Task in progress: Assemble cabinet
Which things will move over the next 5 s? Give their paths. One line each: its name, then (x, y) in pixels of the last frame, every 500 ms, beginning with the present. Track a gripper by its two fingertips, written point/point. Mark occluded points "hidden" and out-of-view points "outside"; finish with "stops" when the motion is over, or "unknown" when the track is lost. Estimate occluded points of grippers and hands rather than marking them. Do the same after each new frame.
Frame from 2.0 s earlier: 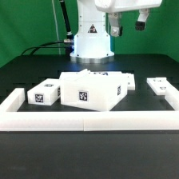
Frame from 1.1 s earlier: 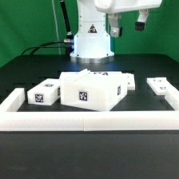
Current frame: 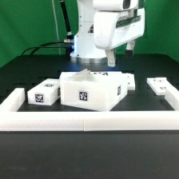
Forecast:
white open cabinet body: (94, 89) (94, 89) (94, 89) (94, 89) (94, 89) (95, 89) (95, 88) (101, 91) (106, 93) (122, 95) (137, 97)
gripper: (114, 64)/(127, 57) (111, 70)/(123, 63) (111, 77)/(122, 69) (111, 86)/(123, 76) (113, 84)/(121, 78) (116, 81)/(117, 80) (117, 81)/(117, 81) (118, 83)/(118, 83) (118, 84)/(118, 83) (129, 86)/(129, 86) (140, 88)/(140, 88)

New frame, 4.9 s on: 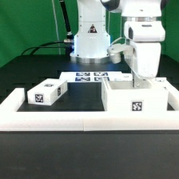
white open cabinet body: (135, 97) (145, 98) (150, 99) (152, 100) stops
gripper: (138, 87)/(138, 87) (148, 90)/(147, 89) (155, 90)/(155, 90) (154, 89)/(151, 85) (149, 72)/(143, 65) (160, 71)/(153, 64) (165, 81)/(157, 73) (162, 82)/(156, 73) (159, 78)/(158, 77) (157, 78)/(157, 78) (162, 79)/(159, 76)

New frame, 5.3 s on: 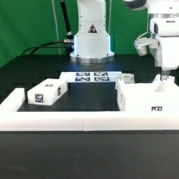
white cabinet door with knob: (162, 83) (162, 83) (162, 83) (163, 83) (162, 82) (159, 80) (150, 77) (145, 75) (145, 74) (147, 72) (150, 71)
gripper: (164, 80)/(159, 74) (163, 76)/(161, 69) (161, 83)/(161, 75) (161, 81)/(160, 79) (161, 81)/(161, 80) (157, 78)/(156, 77) (145, 74)/(144, 73) (141, 72)/(141, 72) (141, 70)/(141, 69) (141, 71)/(141, 70) (147, 66)/(146, 66)

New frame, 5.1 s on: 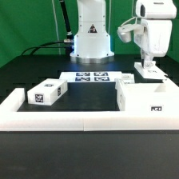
white cabinet door with knob: (151, 70) (149, 71) (148, 74) (150, 75) (152, 76) (152, 76) (155, 80) (161, 86) (163, 90) stops
gripper: (147, 67)/(146, 66) (145, 67)/(144, 67) (144, 70)/(144, 70) (145, 70)/(145, 69) (147, 72)/(147, 71) (148, 72)/(147, 72) (151, 77)/(151, 76) (156, 84)/(156, 83) (158, 86)/(157, 85) (158, 87)/(156, 84) (154, 81)/(147, 72)

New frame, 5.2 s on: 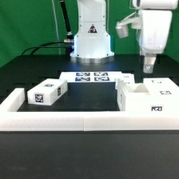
white cabinet door with knob: (125, 82) (125, 82) (125, 82) (125, 82) (125, 82) (125, 82) (125, 77) (124, 73) (124, 69) (125, 71) (128, 73)
gripper: (147, 69)/(143, 62) (130, 61)/(131, 56) (128, 68)/(129, 62) (126, 75)/(127, 67) (125, 82)/(127, 73) (126, 81)/(127, 76) (126, 79)/(126, 78) (124, 72)/(125, 71) (126, 66)/(126, 65) (126, 67)/(126, 66) (128, 69)/(128, 68)

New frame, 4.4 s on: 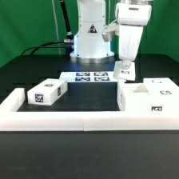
white cabinet door with knob: (125, 70) (128, 73) (128, 72) (128, 73) stops
gripper: (126, 67)/(126, 66) (128, 69)/(128, 68) (129, 68)/(128, 67) (128, 69)/(128, 68) stops

